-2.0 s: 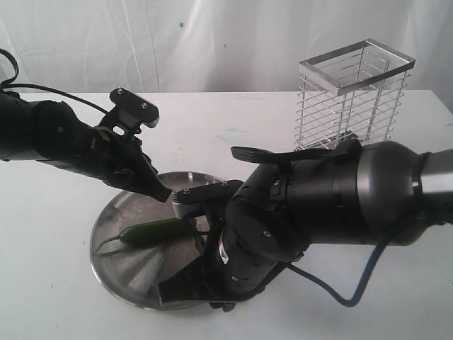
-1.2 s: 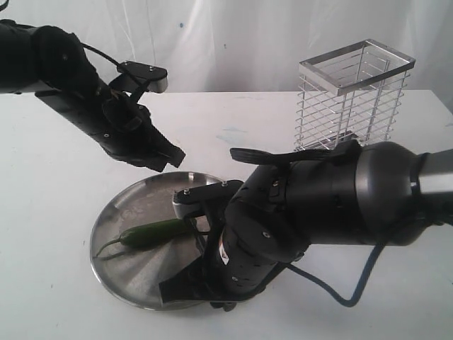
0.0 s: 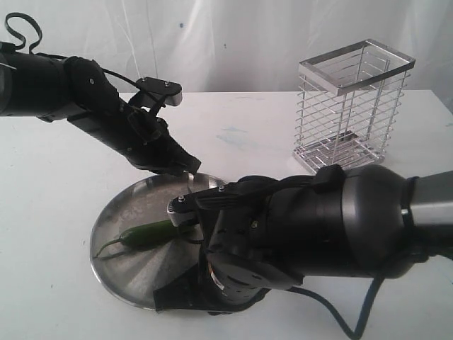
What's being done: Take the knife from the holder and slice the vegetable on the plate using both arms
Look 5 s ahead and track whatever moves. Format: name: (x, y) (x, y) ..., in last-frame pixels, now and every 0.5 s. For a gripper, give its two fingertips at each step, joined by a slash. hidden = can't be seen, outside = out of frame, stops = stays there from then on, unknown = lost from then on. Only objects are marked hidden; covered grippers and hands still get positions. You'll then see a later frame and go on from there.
black knife: (202, 237) (198, 237) (197, 238) (197, 238) (196, 238) hidden hidden (193, 249) hidden hidden (210, 245)
green cucumber: (155, 233) (155, 233) (155, 233) (155, 233) (154, 234) (152, 236) (151, 237) (151, 237) (151, 237) (151, 237) (146, 238)
left gripper: (195, 172)/(199, 164) (193, 191)/(197, 183) (194, 188)/(198, 181) (197, 187)/(201, 179) (197, 194)/(202, 186) (194, 207)/(200, 200) (192, 209)/(198, 202) (189, 195)/(195, 187) (190, 210)/(195, 203) (187, 216)/(194, 209) (187, 196)/(192, 189)
right gripper: (203, 256)/(212, 254) (200, 257)/(208, 255) (199, 259)/(207, 256) (198, 259)/(207, 256) (197, 261)/(206, 259) (196, 266)/(205, 264) (196, 269)/(205, 267) (196, 269)/(205, 266) (196, 268)/(205, 266) (199, 269)/(208, 267) (211, 267)/(219, 265)

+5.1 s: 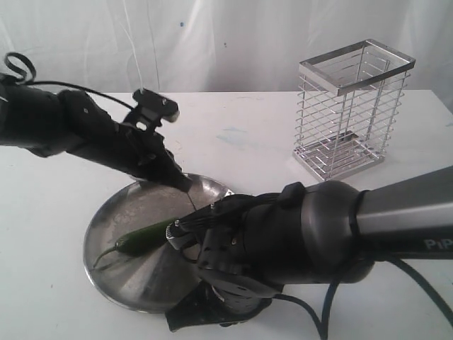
black knife: (210, 245) (209, 241) (215, 207) (201, 226) (187, 254) (191, 242) (186, 249) stops
left gripper: (187, 191)/(191, 183) (183, 169)/(189, 159) (140, 174)/(154, 155) (113, 212)/(122, 201) (138, 195)/(145, 183) (140, 194)/(147, 182) (140, 193)/(147, 180) (141, 192)/(148, 179) (147, 193)/(154, 181) (163, 204)/(169, 193) (168, 208)/(174, 197)
right gripper: (213, 267)/(222, 265) (212, 261)/(220, 259) (224, 229)/(232, 225) (209, 247)/(218, 244) (194, 275)/(202, 272) (196, 264)/(204, 261) (191, 270)/(199, 267) stops

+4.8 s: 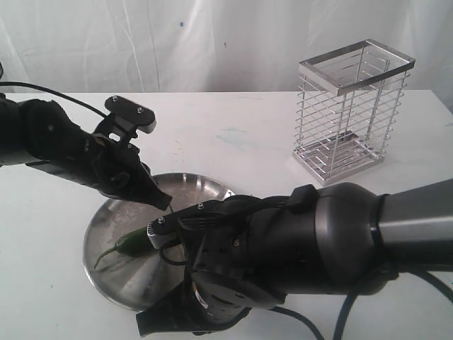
black knife: (188, 250) (188, 250) (188, 250) (188, 250) (187, 251) (186, 252) (186, 252) hidden hidden hidden (201, 238)
green cucumber: (145, 238) (145, 238) (145, 238) (145, 238) (143, 240) (141, 241) (141, 241) (141, 243) (142, 245) stops
left gripper: (164, 209)/(171, 198) (173, 206)/(178, 195) (177, 200)/(189, 187) (181, 195)/(200, 178) (183, 204)/(198, 189) (184, 213)/(196, 200) (184, 218)/(193, 209) (184, 220)/(192, 212) (183, 220)/(191, 212) (181, 216)/(187, 207) (168, 201)/(173, 188)
right gripper: (191, 272)/(200, 269) (191, 272)/(200, 269) (191, 272)/(200, 269) (191, 272)/(200, 269) (191, 272)/(199, 269) (190, 273)/(199, 270) (190, 273)/(199, 270) (192, 274)/(201, 272) (198, 276)/(206, 273) (205, 275)/(213, 273) (207, 260)/(216, 257)

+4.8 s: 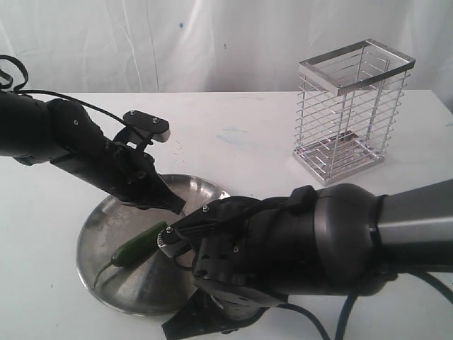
black knife: (203, 254) (198, 214) (193, 175) (186, 201) (184, 211) (183, 217) (184, 226) (180, 229) stops
left gripper: (179, 213)/(184, 203) (152, 184)/(157, 165) (125, 154)/(130, 127) (120, 172)/(123, 142) (117, 180)/(120, 149) (115, 185)/(119, 153) (106, 211)/(112, 175) (98, 237)/(105, 197) stops
right gripper: (209, 275)/(217, 272) (205, 237)/(214, 233) (202, 199)/(210, 195) (194, 223)/(203, 219) (193, 233)/(203, 229) (194, 239)/(205, 234) (281, 220)/(310, 212) (395, 186)/(409, 178) (430, 184)/(446, 177) outside outside

